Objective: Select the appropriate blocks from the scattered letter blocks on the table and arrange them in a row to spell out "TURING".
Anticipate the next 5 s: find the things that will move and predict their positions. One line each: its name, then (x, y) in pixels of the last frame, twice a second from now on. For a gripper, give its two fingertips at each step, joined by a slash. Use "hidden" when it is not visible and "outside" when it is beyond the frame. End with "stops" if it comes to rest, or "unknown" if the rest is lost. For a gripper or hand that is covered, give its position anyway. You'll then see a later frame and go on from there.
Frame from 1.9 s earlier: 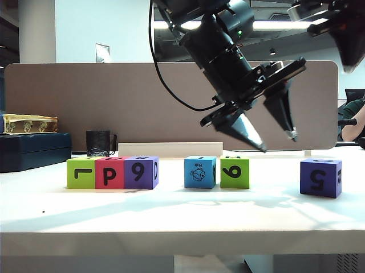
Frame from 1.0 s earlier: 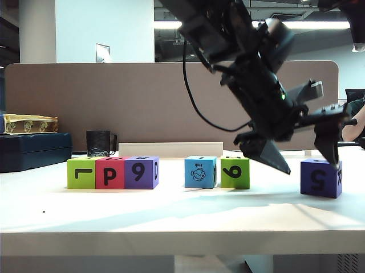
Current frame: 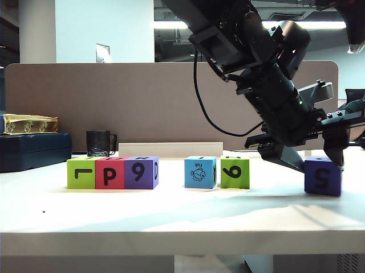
purple block marked 5: (323, 176) (308, 175) (277, 173) (276, 172) (276, 172) (276, 172) (276, 172) (276, 172) (276, 172) (264, 172) (244, 171)
green block marked 9: (235, 172) (235, 172) (229, 172) (224, 171) (224, 171) (224, 171) (224, 171) (224, 171) (224, 171) (224, 171) (213, 171)
blue block with fish picture: (200, 172) (200, 172) (200, 172) (195, 172) (195, 172) (195, 172) (195, 172) (195, 172) (195, 172) (195, 172) (184, 172)
robot's left gripper: (310, 169)/(344, 166) (293, 170)/(325, 166) (263, 168)/(293, 165) (255, 170)/(293, 166) (253, 146)/(292, 143) (197, 96)/(220, 96) (156, 40)/(157, 40) (155, 43)/(155, 43) (151, 44)/(151, 44) (141, 46)/(141, 46) (141, 46)/(142, 46)
robot's right gripper: (355, 52)/(355, 52) (355, 52)/(355, 52) (355, 52)/(355, 52) (355, 52)/(355, 52) (355, 52)/(355, 52) (350, 50)/(350, 50) (322, 89)/(322, 89) (314, 115)/(314, 115) (305, 143)/(305, 143) (288, 171)/(288, 171) (265, 167)/(265, 167)

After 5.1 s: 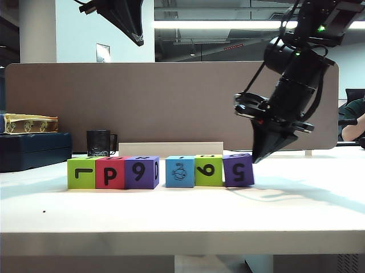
purple block marked 5: (238, 170) (227, 172) stops
green block marked 9: (209, 171) (198, 171) stops
blue block with fish picture: (180, 172) (169, 172) stops
robot's left gripper: (142, 46)/(142, 46) (142, 46)/(142, 46) (136, 48)/(136, 48) (116, 53)/(116, 53) (115, 54)/(115, 54) (115, 55)/(116, 55) (116, 55)/(116, 55) (116, 49)/(116, 49) outside outside (37, 14)/(37, 14)
robot's right gripper: (254, 163)/(254, 163) (243, 173)/(243, 173) (253, 159)/(253, 159) (237, 88)/(237, 88) (240, 63)/(240, 63) (240, 64)/(240, 64) (240, 64)/(240, 64) (240, 64)/(240, 64) (240, 64)/(240, 64) (240, 64)/(240, 64) (235, 62)/(235, 62)

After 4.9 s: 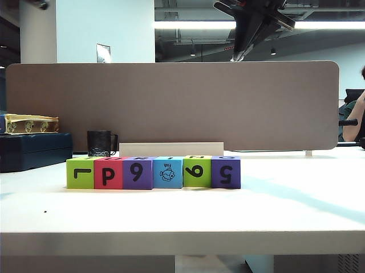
robot's left gripper: (44, 9)/(45, 9) outside outside outside outside outside outside stops
robot's right gripper: (236, 62)/(236, 62) (233, 61)/(233, 61) (233, 61)/(233, 61) (233, 61)/(233, 61) (233, 61)/(233, 61) (233, 61)/(233, 61) (233, 61)/(233, 61) (233, 61)/(233, 61) (232, 59)/(232, 59) (236, 58)/(236, 58) (269, 51)/(269, 51)

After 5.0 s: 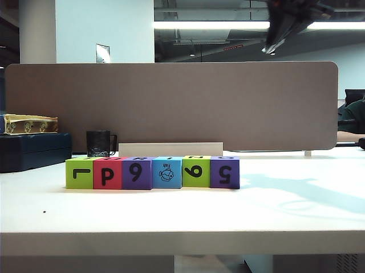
robot's right gripper: (268, 52)/(268, 52) (298, 36)/(298, 36) (314, 31)/(314, 31) (338, 32)/(338, 32) (359, 33)/(359, 33) outside outside outside outside outside outside

